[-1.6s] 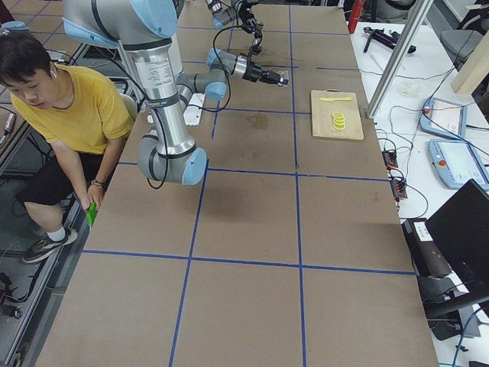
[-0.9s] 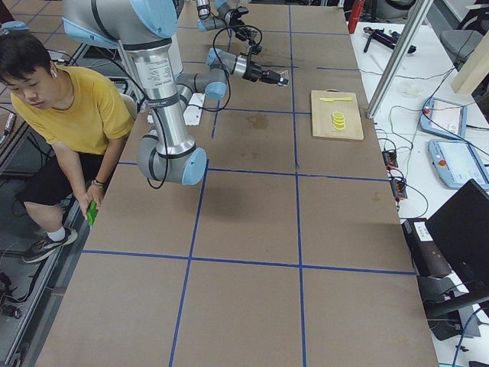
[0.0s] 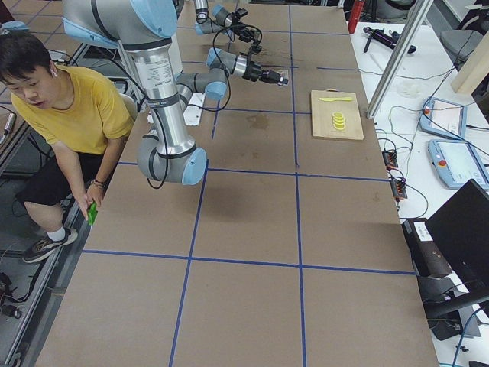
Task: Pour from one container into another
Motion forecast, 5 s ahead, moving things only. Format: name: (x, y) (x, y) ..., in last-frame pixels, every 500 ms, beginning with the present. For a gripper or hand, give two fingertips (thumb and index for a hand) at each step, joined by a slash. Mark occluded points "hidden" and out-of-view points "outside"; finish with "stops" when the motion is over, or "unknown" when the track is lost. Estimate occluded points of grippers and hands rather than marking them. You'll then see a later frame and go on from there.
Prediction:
steel jigger: (255, 41) (256, 44) (256, 47) (257, 49) (257, 51) stops
robot's left gripper: (257, 47)/(256, 48) (258, 51)/(256, 52) (258, 53)/(256, 54) (258, 55)/(256, 56) (260, 55)/(258, 56) stops

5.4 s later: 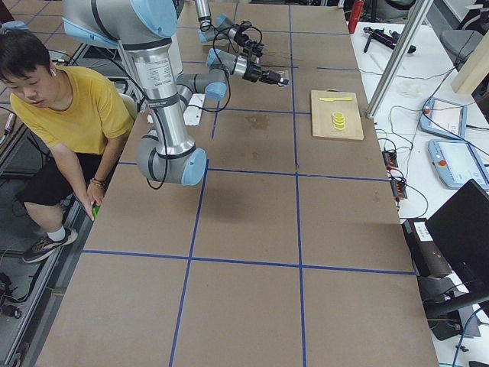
green-handled reacher tool: (97, 220) (94, 227) (90, 233) (82, 248) (71, 268) (71, 270) (77, 260) (82, 251) (73, 266) (60, 284) (58, 284)
hand on the left: (92, 209)/(93, 220) (91, 208)/(90, 219) (90, 207)/(87, 218) (88, 207)/(83, 218) (86, 208)/(79, 217) (86, 208)/(78, 217) (88, 207)/(80, 217) (89, 207)/(82, 216) (87, 207)/(80, 215) (85, 209)/(76, 214) (83, 214)/(74, 213)
robot's left gripper: (260, 59)/(259, 60) (260, 59)/(259, 60) (260, 59)/(258, 60) (260, 59)/(258, 61) (260, 59)/(257, 61) (260, 58)/(257, 61) (261, 55)/(254, 60) (263, 49)/(256, 54) (264, 42)/(256, 47) (271, 36)/(262, 41) (286, 29)/(277, 37)

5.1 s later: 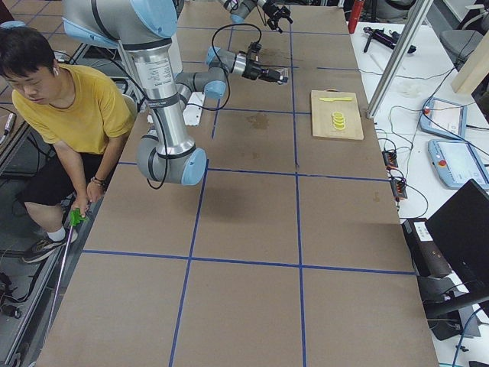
small clear glass cup: (283, 76) (283, 76) (283, 76) (283, 77) (282, 77) (281, 79) (280, 82) (278, 85) (275, 105) (269, 127) (262, 147)
green-handled reacher tool: (58, 284) (66, 274) (74, 263) (80, 254) (82, 247) hidden hidden hidden (92, 226) (77, 245) (55, 261)
hand on the left: (83, 215)/(73, 213) (84, 213)/(73, 210) (84, 211)/(73, 208) (86, 208)/(75, 205) (91, 205)/(79, 203) (99, 196)/(90, 196) (110, 183)/(105, 187) (121, 171)/(119, 177) (104, 185)/(99, 193) (81, 195)/(70, 202) (50, 206)/(36, 212)
robot's left gripper: (289, 27)/(280, 36) (298, 17)/(289, 28) outside/(300, 11) outside/(294, 4) (280, 1)/(276, 10) (266, 9)/(264, 13) (262, 3)/(259, 7) outside/(263, 5) stops
robot's right gripper: (284, 82)/(288, 81) (284, 83)/(287, 81) (283, 83)/(287, 82) (283, 83)/(287, 82) (283, 83)/(287, 82) (282, 85)/(286, 84) (281, 87)/(285, 88) (280, 90)/(284, 91) (277, 107)/(280, 111) (273, 127)/(275, 134) (265, 149)/(266, 158)

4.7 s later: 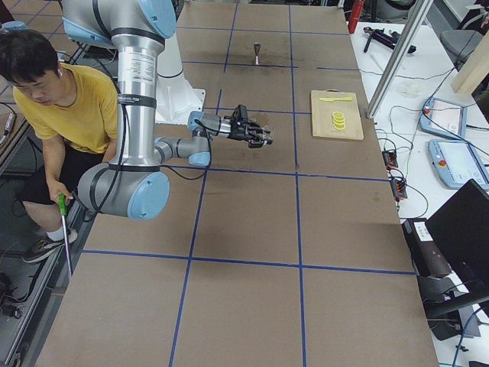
small clear glass cup: (267, 135) (260, 153) (256, 163) (254, 166) (253, 167) (253, 167) (253, 167) (253, 167) (253, 167) hidden hidden
green-handled reacher tool: (68, 256) (49, 264) (39, 270) (37, 274) (35, 277) (37, 276) stops
hand on the left: (71, 197)/(58, 203) (39, 210)/(26, 216) (22, 220)/(9, 226) (18, 228)/(5, 232) (15, 234)/(2, 236) (19, 233)/(7, 237) (23, 232)/(12, 238) (24, 232)/(12, 237) (22, 235)/(8, 238) (20, 233)/(5, 236) (17, 229)/(3, 234)
robot's right gripper: (270, 135)/(272, 143) (263, 154)/(264, 163) (258, 164)/(259, 172) (257, 167)/(257, 176) (256, 168)/(256, 176) (254, 163)/(255, 176) (254, 161)/(255, 176) (255, 149)/(256, 164) (260, 138)/(263, 154) (280, 149)/(285, 166) (279, 187)/(287, 208)

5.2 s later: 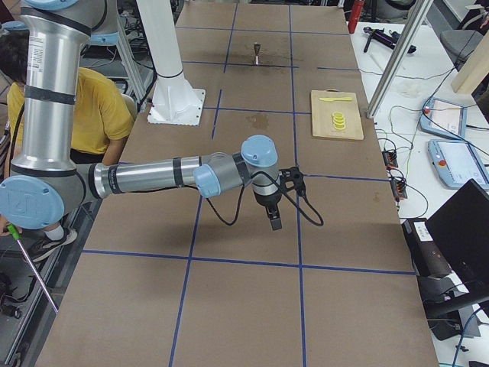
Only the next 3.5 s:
hand on the left: (15, 228)/(2, 232) (17, 226)/(4, 230) (18, 224)/(6, 228) (20, 224)/(7, 227) (21, 223)/(9, 227) (22, 223)/(10, 226) (28, 227)/(13, 228) (31, 229)/(15, 229)
robot's right gripper: (268, 205)/(275, 229) (243, 233)/(244, 260) (240, 237)/(240, 264) (233, 239)/(231, 266) (240, 233)/(238, 260) (242, 231)/(241, 258) (241, 231)/(240, 258) (238, 233)/(237, 260)

